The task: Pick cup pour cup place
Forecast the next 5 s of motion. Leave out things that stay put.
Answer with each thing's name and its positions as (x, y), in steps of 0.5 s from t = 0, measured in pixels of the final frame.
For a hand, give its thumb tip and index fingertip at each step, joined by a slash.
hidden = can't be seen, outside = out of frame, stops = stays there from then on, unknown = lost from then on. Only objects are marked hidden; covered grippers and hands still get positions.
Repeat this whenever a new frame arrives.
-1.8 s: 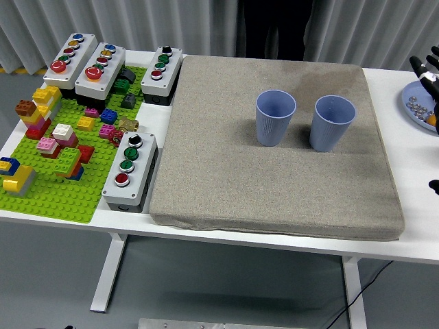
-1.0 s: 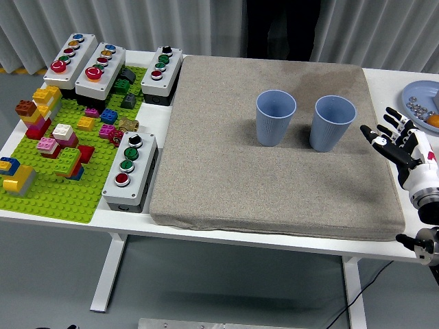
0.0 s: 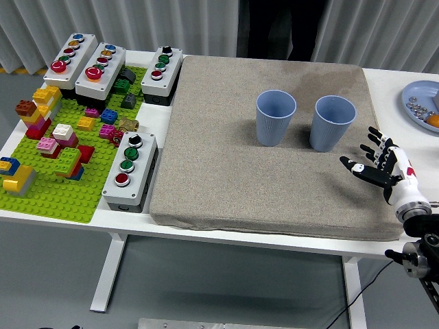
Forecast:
right robot hand: (342, 158)/(370, 128) (340, 155)/(368, 125) (336, 148)/(364, 119) (334, 147)/(361, 119) (329, 147)/(355, 119) (327, 146)/(353, 119) (325, 142)/(351, 115) (324, 136)/(350, 109) (320, 132)/(345, 106) (318, 132)/(343, 107) (314, 133)/(341, 109)
left robot hand: (77, 327)/(51, 328) (77, 328)/(51, 328) (77, 327)/(51, 328) (80, 325)/(53, 327) (80, 324)/(54, 326) (80, 324)/(54, 326) (80, 323)/(54, 326) (81, 321)/(54, 324) (82, 317)/(56, 320) stops

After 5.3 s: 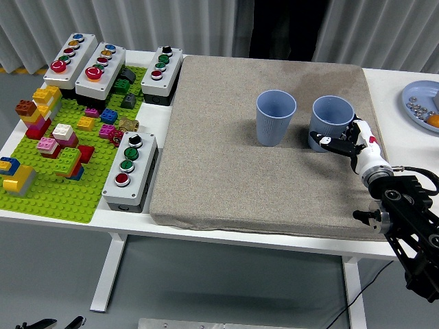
smooth blue cup: (329, 123) (329, 122) (327, 114) (326, 97) (319, 85) (309, 79) (307, 73) (301, 80) stops
right robot hand: (311, 134)/(338, 110) (313, 130)/(338, 108) (312, 125)/(335, 99) (313, 116)/(333, 80) (307, 107)/(323, 67) (301, 102)/(312, 58) (303, 97)/(309, 49) (299, 102)/(301, 56) (300, 100)/(301, 53) stops

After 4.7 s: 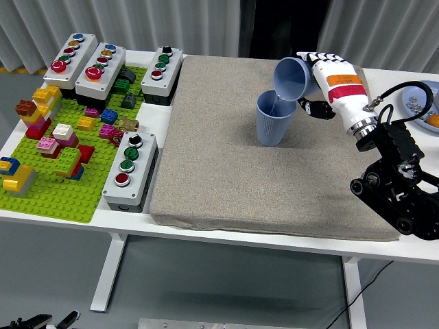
smooth blue cup: (300, 78) (303, 75) (305, 71) (305, 74) (302, 76) (304, 76) (305, 75) (314, 71) (335, 74) (342, 89) (341, 108)
right robot hand: (300, 100)/(297, 54) (303, 97)/(299, 51) (306, 93)/(300, 46) (306, 95)/(299, 50) (305, 97)/(294, 53) (308, 96)/(295, 53) (309, 95)/(297, 52) (311, 92)/(311, 48) (321, 91)/(341, 52) (327, 97)/(353, 73) (325, 116)/(351, 93)

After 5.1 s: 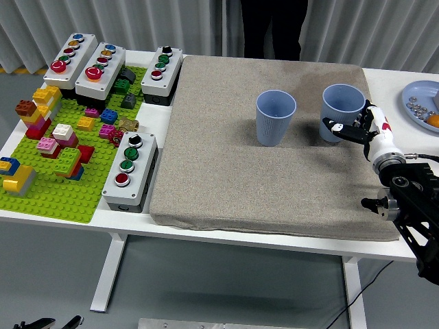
smooth blue cup: (341, 112) (339, 116) (337, 119) stops
ribbed blue cup: (274, 117) (274, 117) (274, 117) (274, 117) (274, 117) (274, 117) (274, 117) (274, 117) (273, 116) (283, 93) (306, 95)
right robot hand: (324, 120)/(350, 97) (323, 124)/(348, 102) (321, 127)/(346, 104) (320, 129)/(344, 106) (318, 131)/(344, 107) (319, 134)/(348, 109) (328, 140)/(356, 112) (343, 146)/(368, 114) (364, 120)/(392, 86) outside (429, 50)/(432, 36)
human hand on the left: outside (241, 1)/(239, 5) (250, 6)/(248, 13) (263, 17)/(262, 27) (284, 29)/(281, 37) (290, 40)/(287, 47) (268, 67)/(259, 80) (272, 98)/(247, 120) (281, 104)/(259, 125) (287, 73)/(272, 98) (311, 68)/(314, 93)
human hand on the right: outside (320, 4)/(318, 9) (330, 19)/(327, 24) (339, 22)/(337, 28) (335, 24)/(335, 30) (327, 39)/(327, 45) (331, 39)/(330, 44) (333, 31)/(330, 36) (332, 27)/(329, 34) (332, 32)/(327, 38) (333, 33)/(329, 39)

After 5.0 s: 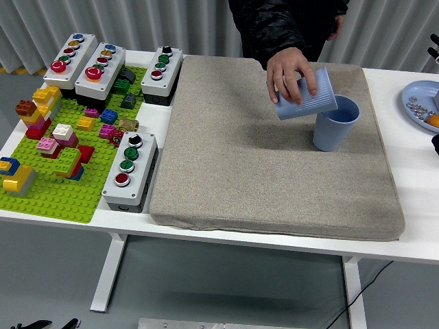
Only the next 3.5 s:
ribbed blue cup: (306, 95) (292, 103) (278, 112) (269, 119) stops
human hand on the left: (311, 68)/(314, 93) (299, 80)/(286, 107) (285, 94)/(262, 120) (280, 89)/(263, 103) (290, 58)/(285, 61) (283, 53)/(277, 57) (267, 58)/(262, 64) (267, 58)/(262, 65)
human hand on the right: (333, 33)/(329, 39) (333, 32)/(329, 39) (334, 30)/(330, 37) (337, 30)/(332, 37) (338, 35)/(333, 41) (340, 38)/(336, 45) stops

